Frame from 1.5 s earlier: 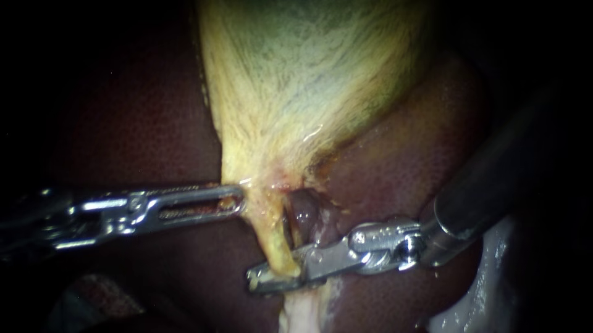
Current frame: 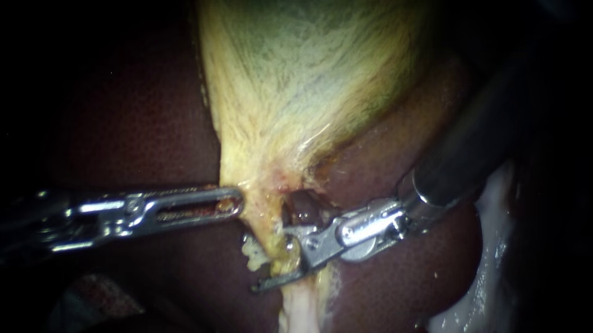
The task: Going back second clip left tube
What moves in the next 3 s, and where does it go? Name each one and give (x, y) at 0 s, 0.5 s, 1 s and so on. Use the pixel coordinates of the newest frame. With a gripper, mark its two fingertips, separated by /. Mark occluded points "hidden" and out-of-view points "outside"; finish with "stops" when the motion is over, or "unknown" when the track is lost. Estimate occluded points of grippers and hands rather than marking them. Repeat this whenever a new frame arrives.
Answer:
white surgical clip: (268, 250) (273, 258) (279, 267) (278, 268) (279, 266) stops
left gripper: (243, 198)/(241, 205) (242, 198)/(240, 206) (241, 199)/(239, 206) (242, 198)/(240, 206) (252, 197)/(250, 204) (265, 195)/(262, 203) (275, 195)/(272, 203)
right gripper: (247, 239)/(254, 288) (267, 236)/(275, 286) (286, 233)/(296, 285) (328, 205)/(335, 260) (345, 195)/(351, 252) (352, 191)/(359, 250) (353, 191)/(360, 250)

